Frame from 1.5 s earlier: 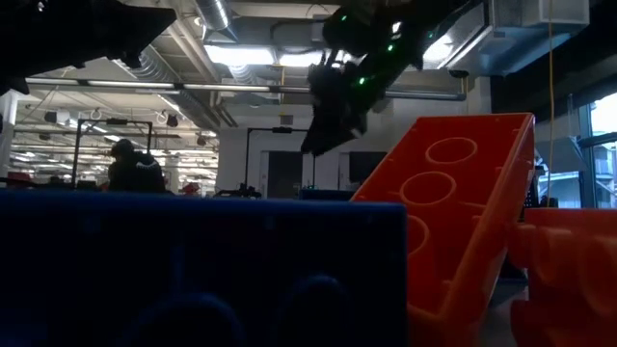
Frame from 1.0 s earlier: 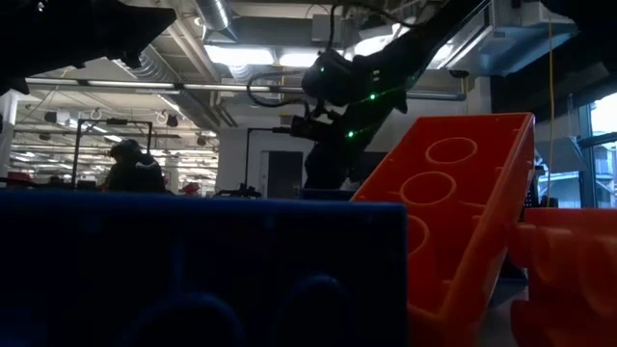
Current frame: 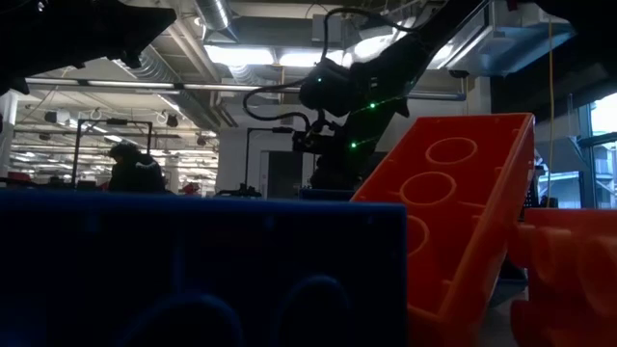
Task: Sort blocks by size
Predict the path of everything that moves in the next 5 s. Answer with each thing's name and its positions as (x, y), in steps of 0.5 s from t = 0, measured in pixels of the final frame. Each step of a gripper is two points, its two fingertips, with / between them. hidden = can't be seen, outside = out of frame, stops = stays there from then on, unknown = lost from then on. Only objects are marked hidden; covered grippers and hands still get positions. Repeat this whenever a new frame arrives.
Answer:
robot's right gripper: (310, 225)/(315, 217) (316, 231)/(317, 218) (309, 196)/(321, 190) (305, 215)/(319, 212) (319, 207)/(333, 203) (359, 211)/(371, 203) (365, 222)/(371, 209) (328, 216)/(336, 205) (315, 195)/(330, 189) (311, 208)/(328, 202) (313, 231)/(331, 224)

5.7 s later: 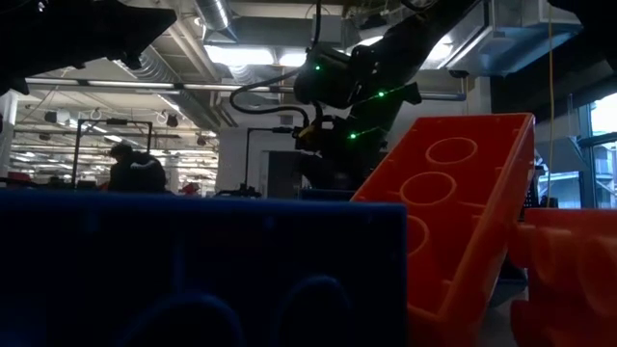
robot's right gripper: (321, 236)/(330, 233) (369, 194)/(375, 190) (418, 150)/(424, 144) (431, 170)/(439, 165) (422, 192)/(433, 189) (418, 188)/(432, 184) (360, 154)/(373, 156) (331, 192)/(340, 190) (320, 208)/(330, 204) (316, 222)/(326, 218) (308, 221)/(317, 218)

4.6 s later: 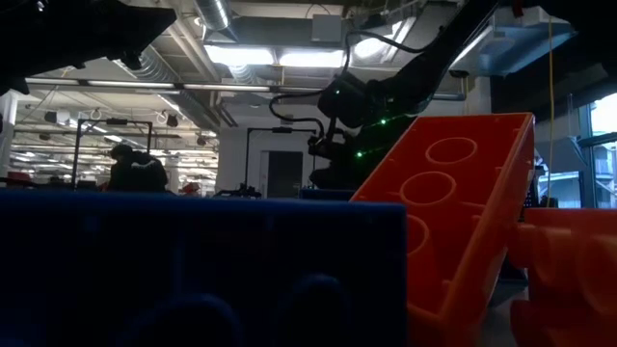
small red block: hidden hidden hidden hidden hidden (339, 161) (369, 132) hidden hidden hidden hidden
robot's right gripper: (313, 220)/(324, 216) (307, 221)/(316, 218) (300, 212)/(310, 209) (302, 223)/(308, 221) (313, 217)/(317, 215) (347, 161)/(351, 160) (395, 140)/(399, 137) (436, 175)/(442, 173) (435, 178)/(445, 176) (395, 157)/(404, 159) (366, 141)/(375, 149)

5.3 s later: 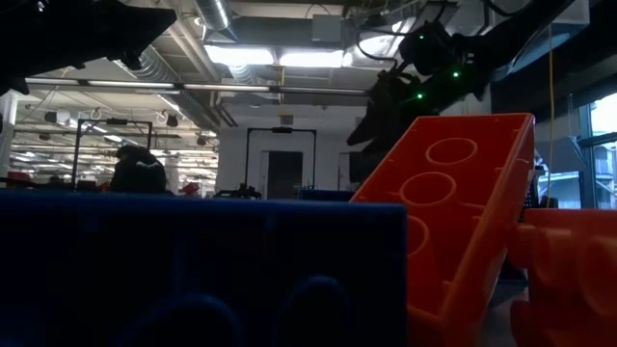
robot's right gripper: (348, 143)/(363, 153) (338, 179)/(348, 178) (325, 197)/(336, 191) (318, 205)/(328, 198) (323, 214)/(332, 207) (322, 214)/(331, 208) (322, 208)/(329, 203) (324, 210)/(332, 204) (324, 216)/(328, 212) (325, 215)/(327, 213) (334, 205)/(336, 204)

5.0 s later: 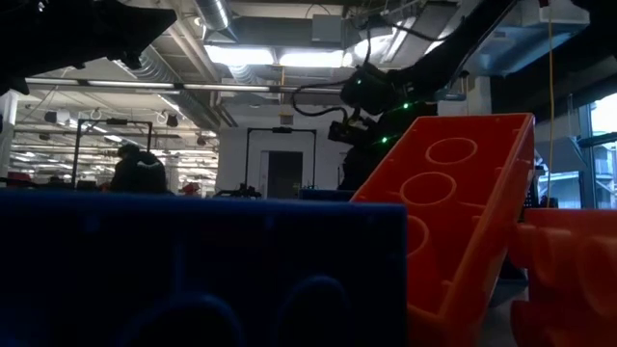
robot's left gripper: (176, 15)/(176, 15) (176, 15)/(176, 15) (176, 15)/(176, 15) (176, 15)/(176, 15) (176, 15)/(176, 15) (220, 43)/(220, 43) (268, 92)/(268, 92) (289, 138)/(289, 138) (279, 169)/(290, 169) (275, 201)/(288, 202) (275, 205)/(288, 207)
robot's right gripper: (334, 205)/(336, 204) (367, 145)/(369, 144) (419, 145)/(422, 143) (449, 177)/(454, 176) (451, 173)/(463, 168) (420, 110)/(429, 115) (400, 96)/(406, 102) (410, 44)/(414, 54) (413, 22)/(418, 30) (414, 27)/(418, 35) (414, 29)/(418, 36)

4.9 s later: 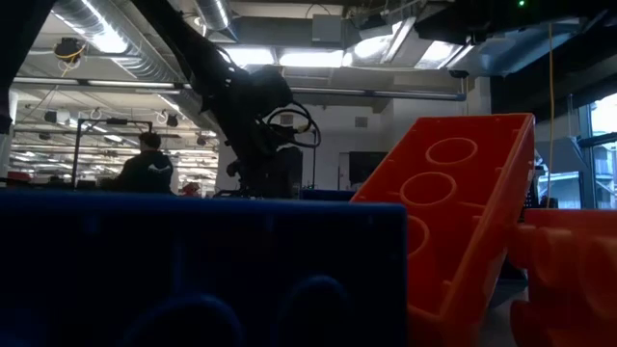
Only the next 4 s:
small red block: hidden hidden hidden hidden hidden (329, 100) (344, 73) (351, 58) (353, 51)
robot's left gripper: (276, 203)/(289, 205) (274, 207)/(286, 209) (275, 209)/(288, 210) (273, 221)/(284, 223) (280, 206)/(286, 208) (318, 107)/(322, 106) (337, 75)/(340, 74) (337, 74)/(340, 73) (343, 63)/(346, 62)
robot's right gripper: (414, 29)/(418, 36) (414, 31)/(418, 37) (414, 31)/(418, 38) (414, 32)/(418, 38) (414, 37)/(418, 43) (399, 47)/(400, 53) (384, 40)/(381, 48) (374, 38)/(370, 47) (359, 44)/(354, 53)

